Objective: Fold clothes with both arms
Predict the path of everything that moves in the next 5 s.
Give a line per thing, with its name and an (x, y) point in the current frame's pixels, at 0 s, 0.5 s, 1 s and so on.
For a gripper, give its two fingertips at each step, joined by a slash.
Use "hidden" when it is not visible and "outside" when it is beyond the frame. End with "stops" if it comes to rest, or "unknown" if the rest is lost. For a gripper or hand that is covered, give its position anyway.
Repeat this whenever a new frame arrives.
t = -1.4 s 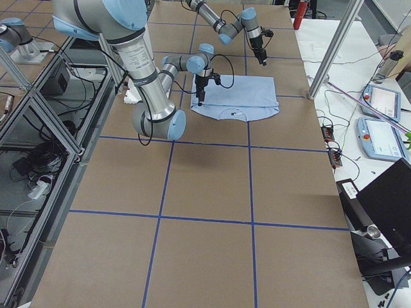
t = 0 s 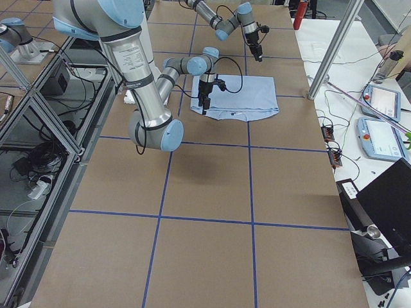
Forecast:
robot's left gripper: (258, 61)/(261, 62) (256, 59)/(259, 60) (252, 58)/(255, 59) stops
robot's right gripper: (200, 107)/(203, 115) (205, 97)/(200, 105) (204, 99)/(195, 107) (205, 103)/(195, 109) (203, 103)/(193, 109) (201, 103)/(192, 109) (204, 97)/(195, 103) (205, 101)/(195, 107) (201, 102)/(191, 108) (201, 104)/(190, 111) (201, 106)/(191, 112)

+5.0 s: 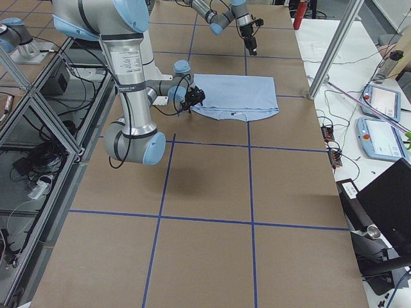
robot's left gripper: (252, 56)/(255, 56) (252, 56)/(255, 56) (252, 56)/(255, 56) (228, 61)/(233, 61) (202, 71)/(207, 72) (198, 74)/(202, 75) (194, 75)/(198, 77) (193, 76)/(195, 76) (193, 76)/(194, 76) (186, 71)/(186, 71) (178, 57)/(178, 57)
robot's right gripper: (201, 105)/(191, 112) (198, 107)/(195, 109) (197, 105)/(197, 105) (198, 102)/(197, 103) (197, 103)/(197, 103) (197, 102)/(197, 103) (197, 102)/(197, 102) (197, 102)/(197, 102) (197, 102)/(197, 102) (193, 99)/(193, 99) (187, 88)/(187, 88)

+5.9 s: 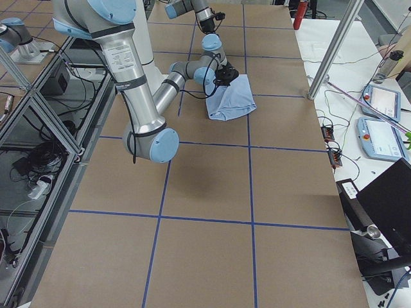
robot's left gripper: (219, 53)/(219, 53) (233, 58)/(233, 58) (253, 61)/(254, 61) (262, 51)/(267, 53) (258, 33)/(259, 36) outside/(257, 4) outside outside outside outside outside
robot's right gripper: (229, 86)/(229, 86) (242, 91)/(241, 92) (257, 99)/(255, 101) (277, 105)/(270, 116) (286, 124)/(279, 138) (280, 171)/(280, 193) (244, 192)/(244, 215) (224, 187)/(225, 209) (223, 184)/(224, 205) (226, 183)/(228, 204) (229, 183)/(230, 204)

